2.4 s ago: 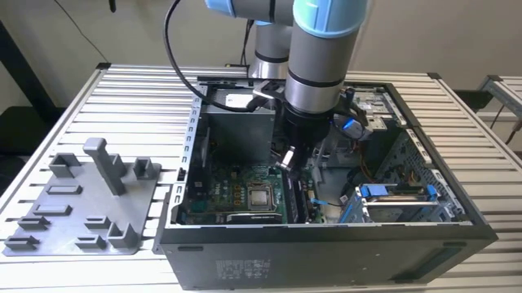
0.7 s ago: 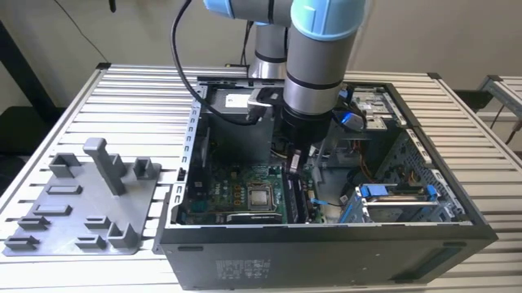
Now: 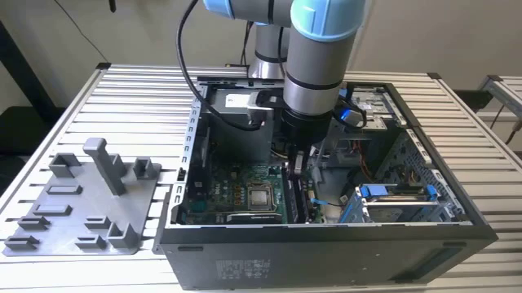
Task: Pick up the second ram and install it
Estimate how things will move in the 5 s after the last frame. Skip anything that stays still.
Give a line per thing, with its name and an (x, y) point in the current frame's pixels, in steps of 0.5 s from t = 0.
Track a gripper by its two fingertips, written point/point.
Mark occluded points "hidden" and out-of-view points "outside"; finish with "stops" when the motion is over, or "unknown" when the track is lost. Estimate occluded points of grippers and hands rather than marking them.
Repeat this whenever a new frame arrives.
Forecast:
gripper: (294, 178)/(294, 178) (294, 178)/(294, 178) (294, 178)/(294, 178) (293, 180)/(293, 180) (293, 182)/(293, 182) (295, 183)/(295, 183) (296, 183)/(296, 183) (296, 184)/(296, 184) (296, 185)/(296, 185) (296, 187)/(296, 187) (295, 189)/(295, 189)

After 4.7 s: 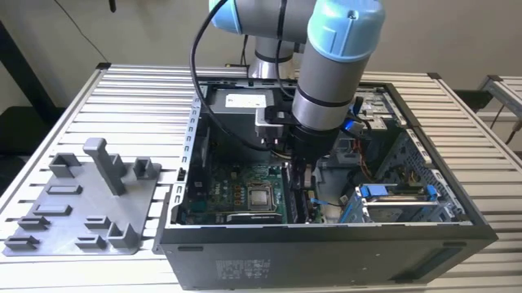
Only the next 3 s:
gripper: (295, 188)/(295, 188) (295, 190)/(295, 190) (295, 190)/(295, 190) (296, 184)/(296, 185) (297, 178)/(298, 179) (299, 174)/(299, 174) (299, 173)/(299, 173)

